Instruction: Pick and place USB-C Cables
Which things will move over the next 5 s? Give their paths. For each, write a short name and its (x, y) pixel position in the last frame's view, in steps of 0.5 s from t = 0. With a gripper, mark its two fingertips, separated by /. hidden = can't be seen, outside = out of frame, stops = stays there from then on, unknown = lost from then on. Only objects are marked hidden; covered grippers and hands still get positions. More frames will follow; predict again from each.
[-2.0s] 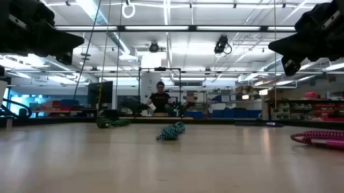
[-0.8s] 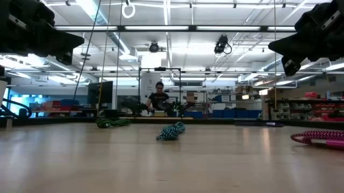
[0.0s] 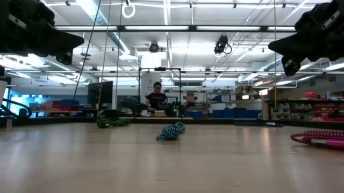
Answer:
robot's left gripper: (83, 42)/(83, 42) (83, 42)/(83, 42) (83, 42)/(83, 42) (83, 42)/(83, 42) (82, 13)/(82, 13) (75, 3)/(75, 2) (87, 29)/(83, 22) (92, 36)/(81, 17) (92, 31)/(83, 11) (91, 32)/(89, 18) (95, 28)/(95, 15)
robot's right gripper: (268, 47)/(268, 47) (268, 47)/(268, 47) (268, 47)/(268, 47) (268, 47)/(268, 47) (268, 47)/(268, 47) (267, 44)/(267, 44) (267, 32)/(266, 32) (269, 19)/(268, 20) (270, 19)/(265, 25) (260, 18)/(253, 37) (228, 5)/(230, 15)

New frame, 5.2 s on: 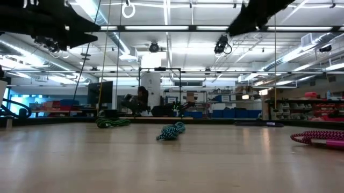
dark purple coiled cable: (259, 124) (259, 124) (259, 124) (259, 124) (259, 124) (260, 124) (259, 124) (247, 117) (221, 98) (193, 68) (163, 17)
robot's left gripper: (98, 39)/(101, 30) (102, 41)/(107, 34) (102, 41)/(107, 34) (102, 41)/(107, 33) (102, 41)/(107, 33) (102, 41)/(107, 33) (102, 39)/(107, 31) (102, 39)/(107, 31) (102, 39)/(107, 32) (102, 40)/(107, 33) (104, 14)/outside
robot's right gripper: (226, 39)/(230, 41) (252, 99)/(255, 90) (256, 118)/(261, 112) (256, 120)/(263, 115) (255, 120)/(262, 116) (261, 127)/(267, 123) (261, 127)/(266, 124) (263, 126)/(263, 126) (242, 124)/(242, 124) (189, 62)/(189, 62) (165, 17)/(165, 17)

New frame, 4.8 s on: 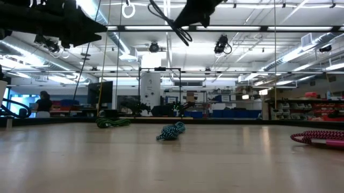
dark purple coiled cable: (171, 23) (151, 13) (130, 16) (120, 16) (121, 21) (114, 33) (76, 26) (30, 23) (5, 25) hidden hidden
robot's left gripper: (101, 36)/(107, 28) (106, 9)/outside (108, 11)/outside (114, 10)/outside (132, 17)/(132, 7) (131, 27)/(131, 27) (107, 31)/(108, 31) (21, 31)/(22, 30) outside outside outside
robot's right gripper: (173, 25)/(173, 25) (146, 10)/(146, 10) (127, 14)/(127, 14) (119, 13)/(119, 13) (120, 20)/(121, 21) (147, 45)/(150, 48) (187, 61)/(188, 63) (185, 64)/(187, 65) (189, 67)/(190, 67) (186, 66)/(187, 67) (185, 65)/(186, 66)

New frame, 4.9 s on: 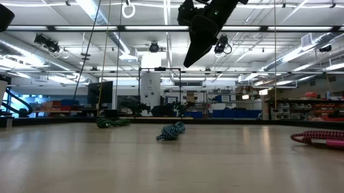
pink and black braided cable: (322, 139) (322, 139) (322, 139) (322, 139) (322, 139) (322, 139) (322, 139) (323, 138) (318, 127) (280, 87) (242, 46)
robot's left gripper: outside outside (55, 47)/(60, 40) (120, 15)/(122, 14) (127, 21)/(130, 20) (132, 20)/(136, 19) (134, 17)/(139, 15) (135, 16)/(139, 14) (136, 17)/(140, 14) (135, 18)/(139, 15) (152, 7)/outside
robot's right gripper: (185, 65)/(186, 66) (185, 65)/(186, 66) (187, 66)/(188, 67) (214, 50)/(206, 57) (279, 43)/(278, 56) outside outside outside outside (287, 87)/(287, 88) (211, 6)/(211, 6)

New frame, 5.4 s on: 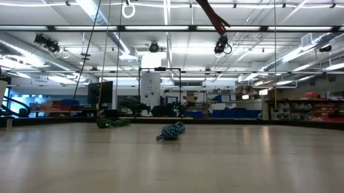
pink and black braided cable: (211, 13) (203, 9) (198, 7) (197, 6) (166, 24) (86, 28) (9, 3) hidden hidden hidden hidden
robot's left gripper: outside outside outside outside outside (111, 12)/(111, 11) outside outside outside outside outside
robot's right gripper: outside outside outside outside outside (190, 10)/(191, 11) (191, 28)/(192, 28) stops

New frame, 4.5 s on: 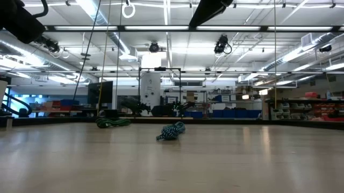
green braided cable: (113, 123) (113, 123) (113, 123) (113, 123) (113, 123) (113, 123) (113, 123) (107, 116) (82, 84) (46, 47) hidden
robot's left gripper: outside outside (9, 73)/(11, 65) (89, 69)/(95, 69) (118, 102)/(126, 101) (114, 115)/(122, 115) (113, 126)/(120, 127) (117, 127)/(118, 127) (89, 85)/(90, 85) (43, 42)/(43, 42) outside
robot's right gripper: (191, 27)/(191, 28) (191, 27)/(191, 28) (193, 28)/(193, 29) (203, 26)/(202, 28) (205, 21)/(204, 23) (207, 19)/(205, 22) (207, 19)/(205, 22) (204, 18)/(203, 20) (198, 17)/(196, 19) (195, 23)/(193, 24) (196, 20)/(194, 22)

